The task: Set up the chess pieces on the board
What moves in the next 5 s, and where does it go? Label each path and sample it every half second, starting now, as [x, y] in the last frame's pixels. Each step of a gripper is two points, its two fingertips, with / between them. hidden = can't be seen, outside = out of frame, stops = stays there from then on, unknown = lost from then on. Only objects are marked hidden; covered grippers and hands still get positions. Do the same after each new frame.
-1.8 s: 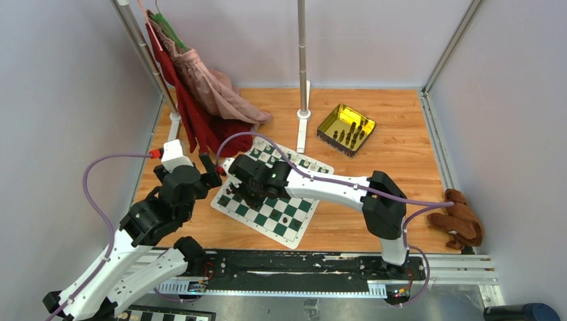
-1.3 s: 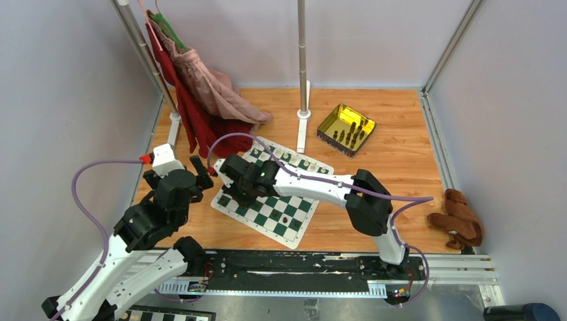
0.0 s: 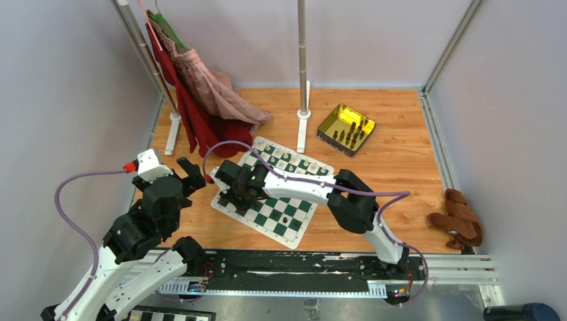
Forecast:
left gripper: [136, 179]/[183, 160] [143, 174]/[190, 156] [150, 168]/[197, 153] [157, 163]/[204, 150] [164, 157]/[211, 146] [171, 152]/[218, 143] [178, 147]/[225, 140] [185, 141]/[232, 137] [191, 136]/[238, 134] stops
right gripper: [237, 208]/[245, 213] [249, 198]/[257, 202] [261, 188]/[269, 192] [273, 178]/[281, 181] [285, 168]/[293, 170] [297, 158]/[305, 160] [309, 148]/[317, 149] [321, 138]/[329, 138] [331, 130]/[339, 130] stops

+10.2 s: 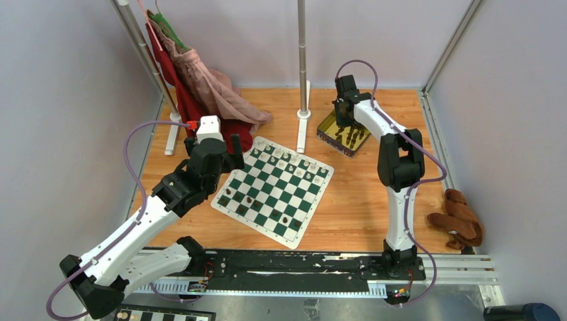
dark chess piece: [339, 131] [334, 127] [330, 125] hidden hidden hidden hidden hidden hidden hidden [281, 184]
left gripper: [189, 139]/[236, 135] [195, 140]/[240, 138] [209, 143]/[248, 142] [233, 147]/[263, 146] [258, 151]/[277, 151] [269, 152]/[281, 151] [272, 151]/[278, 149] [268, 150]/[274, 148] [265, 150]/[270, 148] [263, 151]/[269, 149] [255, 152]/[260, 150]
right gripper: [338, 128]/[343, 129] [334, 124]/[338, 125] [325, 126]/[329, 127] [307, 139]/[312, 140] [290, 152]/[294, 153] [282, 157]/[287, 159] [280, 158]/[284, 160] [278, 159]/[283, 161] [277, 160]/[281, 162] [276, 159]/[281, 161] [277, 167]/[282, 169]

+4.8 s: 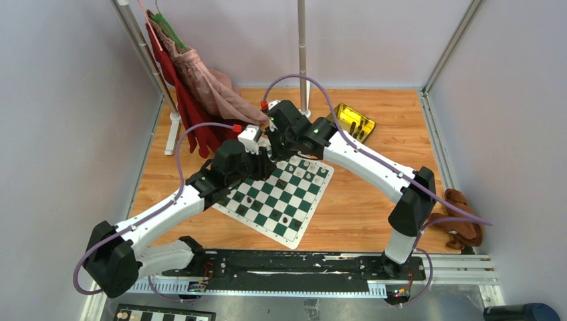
left gripper: [262, 152]/[268, 150] [241, 151]/[246, 150] [219, 151]/[224, 150] [213, 151]/[218, 151] [211, 152]/[217, 151] [211, 153]/[216, 152] [211, 153]/[216, 152] [212, 150]/[217, 149] [213, 146]/[218, 145] [215, 145]/[220, 144] [219, 148]/[225, 147]
right gripper: [275, 159]/[280, 160] [280, 182]/[286, 185] [286, 205]/[293, 209] [284, 215]/[291, 219] [280, 222]/[288, 226] [278, 226]/[286, 229] [278, 228]/[286, 233] [276, 218]/[283, 222] [272, 197]/[280, 201] [273, 179]/[281, 183] [278, 176]/[287, 180]

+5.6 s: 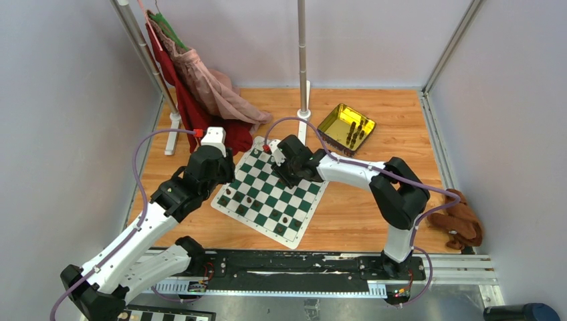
dark chess piece: [281, 184] [281, 184] [281, 184] [281, 184] [281, 184] [280, 182] [280, 180] [277, 174] [274, 174] stops
left gripper: [225, 151]/[230, 150] [225, 151]/[230, 150] [225, 151]/[230, 150] [225, 151]/[230, 150] [226, 152]/[231, 151] [230, 152]/[238, 151] [238, 156]/[244, 151] [260, 171]/[249, 150] [270, 171]/[256, 154] [273, 172]/[264, 161] [272, 172]/[268, 165]
right gripper: [281, 182]/[291, 188] [280, 180]/[291, 186] [280, 182]/[291, 188] [282, 184]/[289, 190] [283, 184]/[287, 188] [282, 183]/[287, 187] [281, 181]/[286, 184] [279, 175]/[283, 179] [277, 175]/[280, 179] [275, 176]/[278, 179] [273, 175]/[276, 179]

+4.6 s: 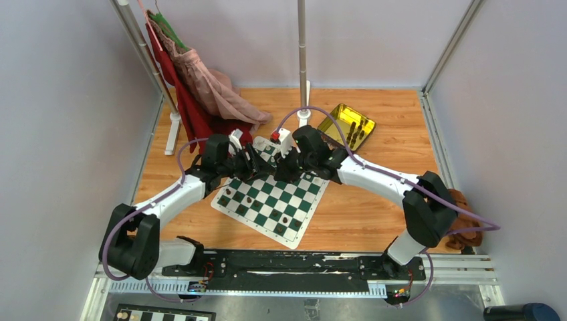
dark chess piece: [272, 174] [271, 173] [270, 172] [269, 169] [270, 161] [270, 154] stops
left gripper: [273, 172]/[265, 161] [272, 172]/[269, 166] [272, 171]/[271, 167] [270, 168]/[270, 165] [269, 161]/[269, 158] [269, 154]/[269, 150] stops
right gripper: [275, 176]/[277, 179] [273, 175]/[276, 179] [272, 174]/[275, 178] [271, 173]/[275, 178] [271, 172]/[277, 178] [271, 167]/[276, 172] [269, 158]/[274, 163] [268, 157]/[272, 162] [266, 156]/[270, 161] stops

